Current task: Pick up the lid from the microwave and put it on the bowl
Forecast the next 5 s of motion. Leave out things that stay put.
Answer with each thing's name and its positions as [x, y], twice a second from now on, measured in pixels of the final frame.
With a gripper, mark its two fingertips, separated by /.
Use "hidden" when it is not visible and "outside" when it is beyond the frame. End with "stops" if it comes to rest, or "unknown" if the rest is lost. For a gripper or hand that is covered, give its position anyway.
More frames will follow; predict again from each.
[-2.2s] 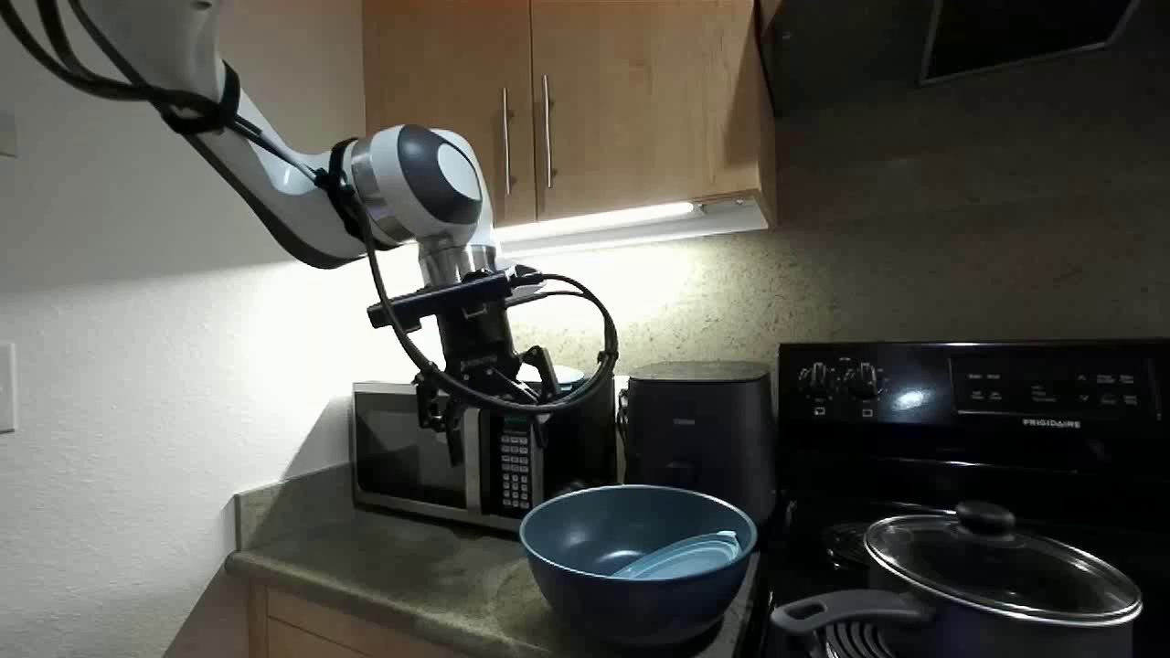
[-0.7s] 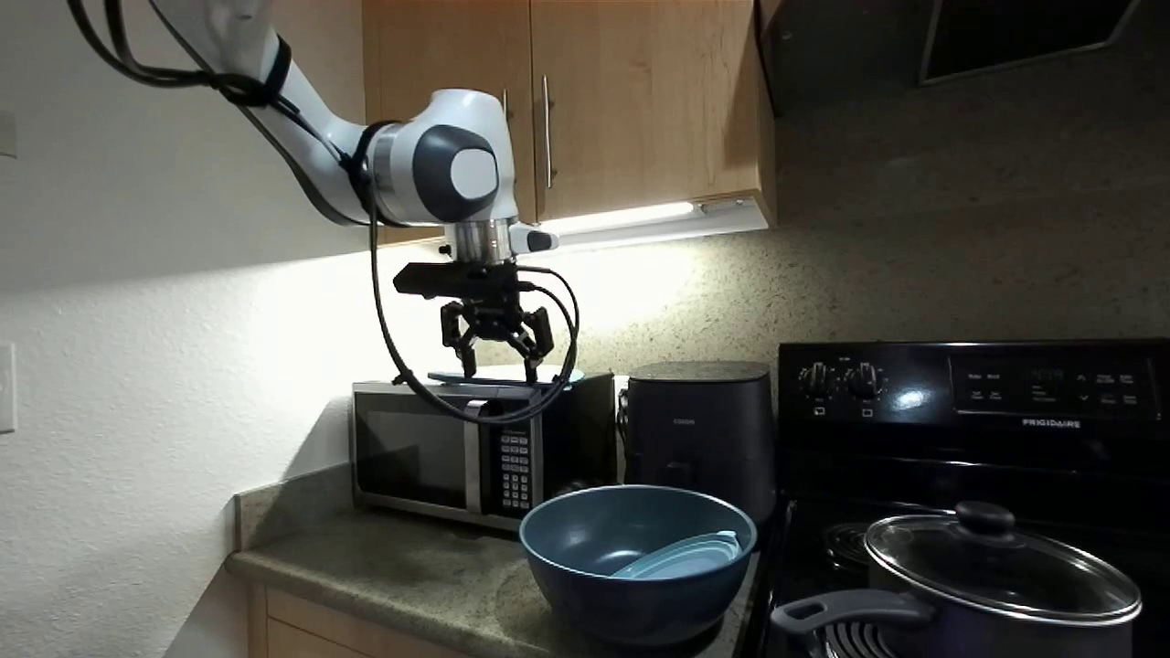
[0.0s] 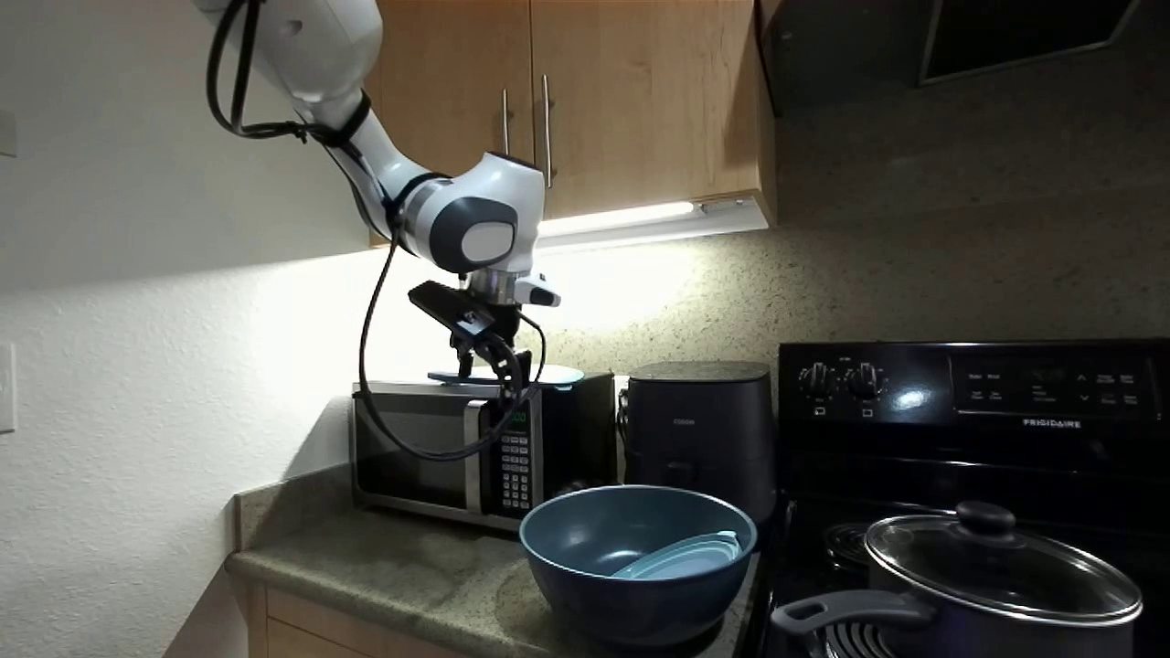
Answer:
gripper: [502, 406]/[466, 379] [482, 403]/[455, 369] [490, 400]/[471, 363] [483, 399]/[470, 371] [485, 385]/[481, 376] [490, 382]/[487, 372] [487, 392]/[477, 362] [495, 394]/[484, 353] [507, 396]/[500, 369] [511, 382]/[509, 373] [520, 380]/[519, 376]

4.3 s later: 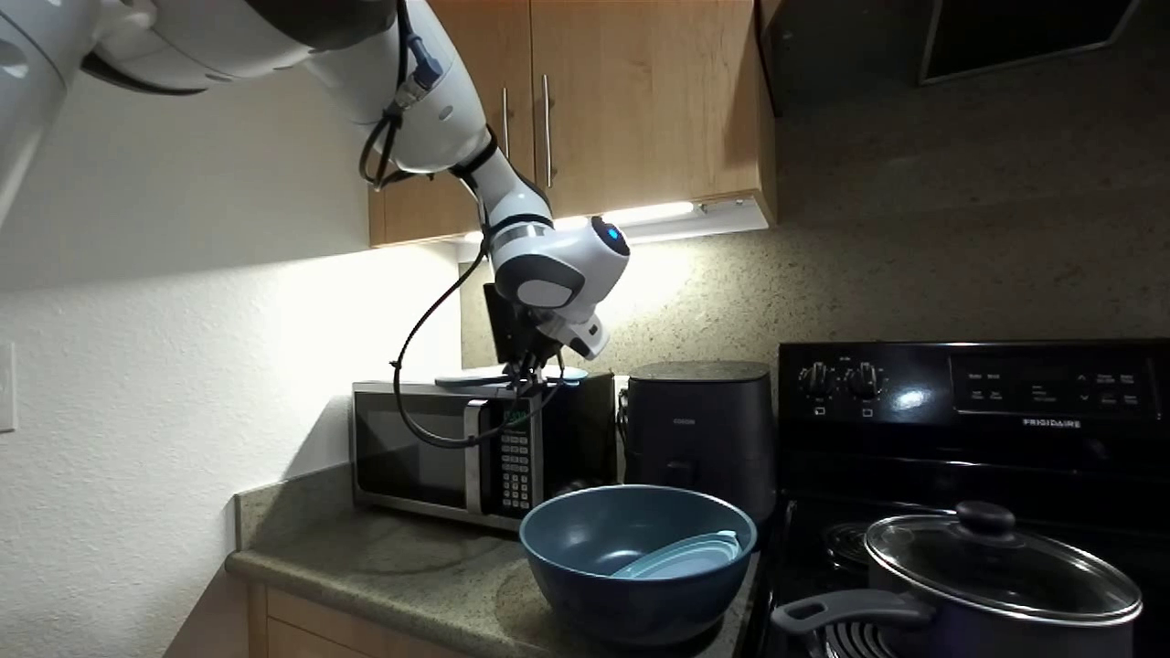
translucent lid with blue rim: [512, 377] [519, 375] [527, 373] [540, 373] [556, 374] [573, 375] [624, 432] [647, 448] [696, 393] [694, 392] [643, 400]
gripper: [510, 392]/[506, 376] [514, 379]/[514, 374] [526, 376]/[525, 372] [526, 372]/[525, 368] [538, 372]/[539, 367] [547, 368]/[548, 362] [597, 381]/[599, 374] [628, 392]/[630, 385] [682, 329]/[681, 322] [680, 325]/[680, 318] [655, 339]/[655, 333]

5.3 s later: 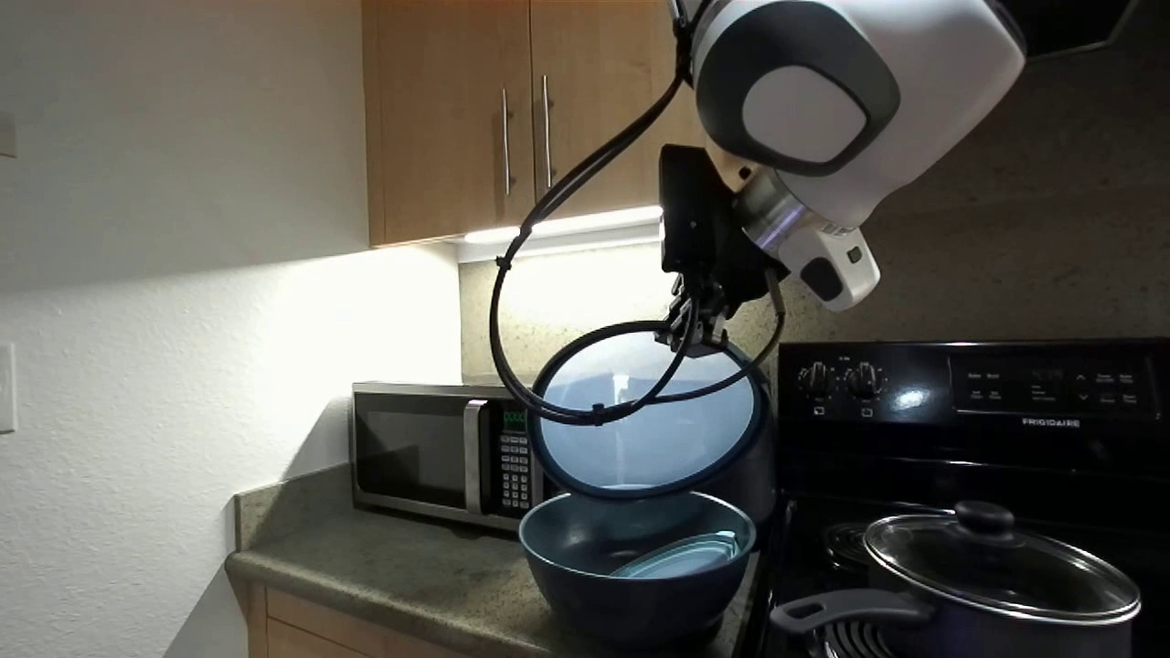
translucent lid with blue rim: [647, 409] [649, 457] [651, 479] [603, 409] [594, 396] [607, 414] [617, 420] [618, 428] [616, 448] [625, 464] [614, 480]
gripper: [660, 346]/[660, 340] [668, 393]/[667, 385] [684, 428]/[682, 420] [623, 358]/[624, 351] [615, 355]/[617, 348] [620, 366]/[621, 359] [665, 419]/[666, 412] [681, 415]/[682, 409] [663, 441]/[664, 434] [672, 447]/[673, 441] [677, 470]/[677, 439]

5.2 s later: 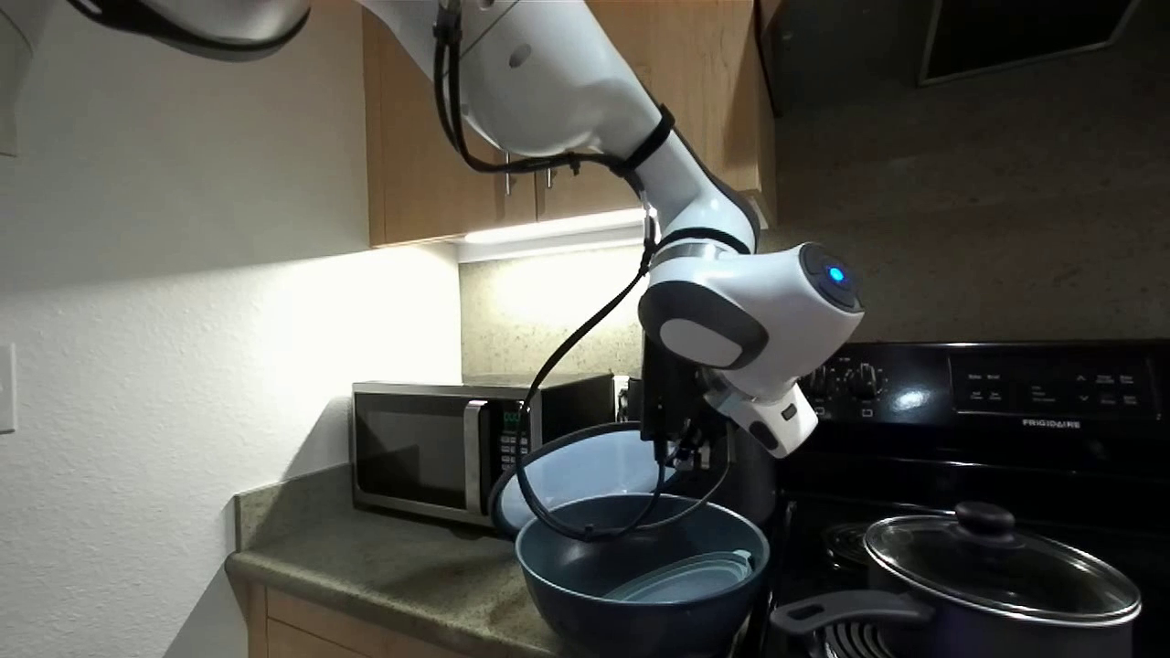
translucent lid with blue rim: [605, 488] [562, 522] [558, 525] [558, 525] [558, 525] [558, 525] [558, 525] [558, 525] [556, 521] [549, 512] [546, 503]
gripper: [671, 466]/[670, 437] [663, 418]/[663, 417] [664, 428]/[662, 405] [660, 447]/[656, 396] [627, 490]/[625, 432] [550, 555]/[553, 488] [552, 527]/[556, 464] [559, 512]/[561, 477] [561, 501]/[562, 487] [557, 474]/[556, 466] [551, 454]/[550, 446]

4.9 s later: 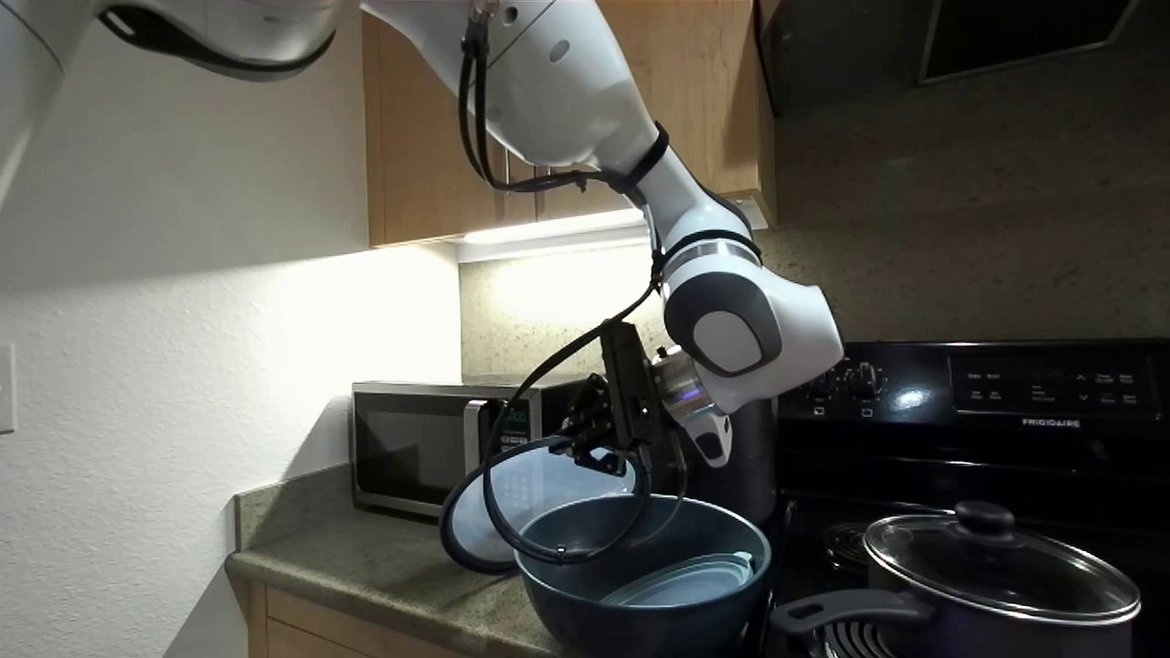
translucent lid with blue rim: [545, 504] [550, 498] [565, 471] [577, 477] [631, 470] [620, 482] [592, 506] [589, 485] [586, 463] [588, 478] [592, 488]
gripper: [552, 454]/[551, 446] [557, 443]/[556, 435] [585, 418]/[584, 409] [595, 432]/[594, 423] [645, 437]/[644, 428] [641, 456]/[640, 447] [621, 486]/[621, 478] [620, 449]/[618, 440] [617, 412]/[615, 402] [628, 444]/[627, 435] [629, 458]/[628, 448]

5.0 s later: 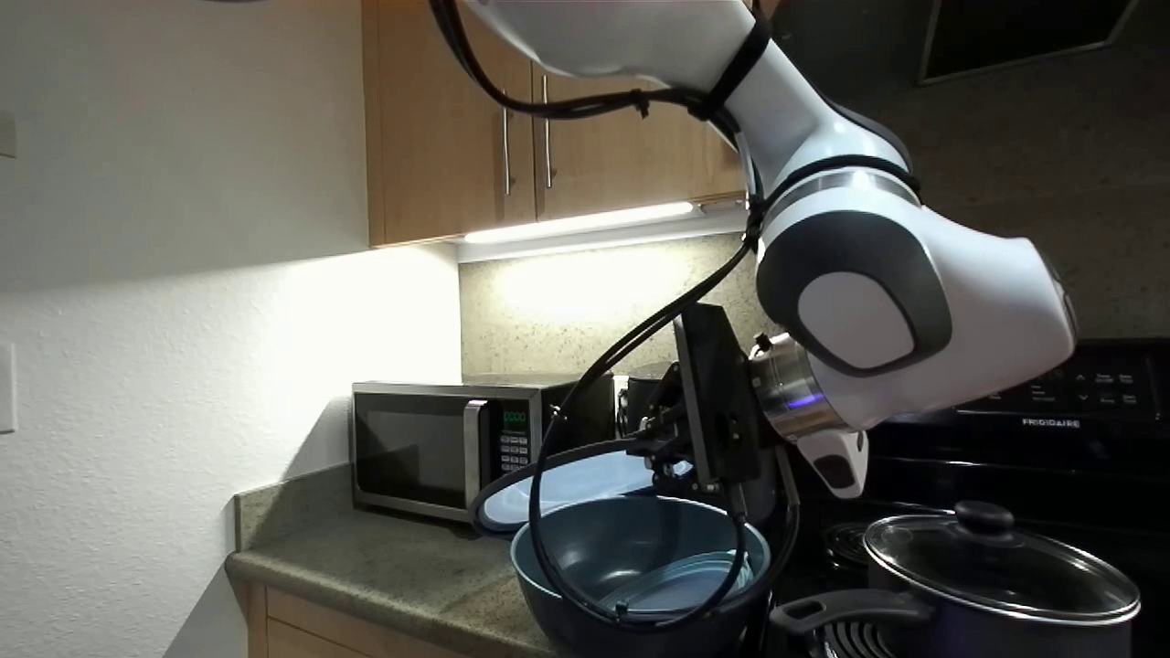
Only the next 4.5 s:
translucent lid with blue rim: [592, 488] [589, 488] [556, 498] [548, 506] [574, 510] [627, 538] [633, 542] [638, 542] [639, 538] [642, 563]
gripper: [629, 458]/[628, 448] [626, 459]/[625, 449] [605, 467]/[603, 456] [609, 470]/[606, 458] [641, 477]/[638, 465] [727, 539]/[724, 527] [746, 556]/[737, 520] [774, 574]/[753, 494] [747, 487]/[722, 406] [706, 415]/[683, 337]

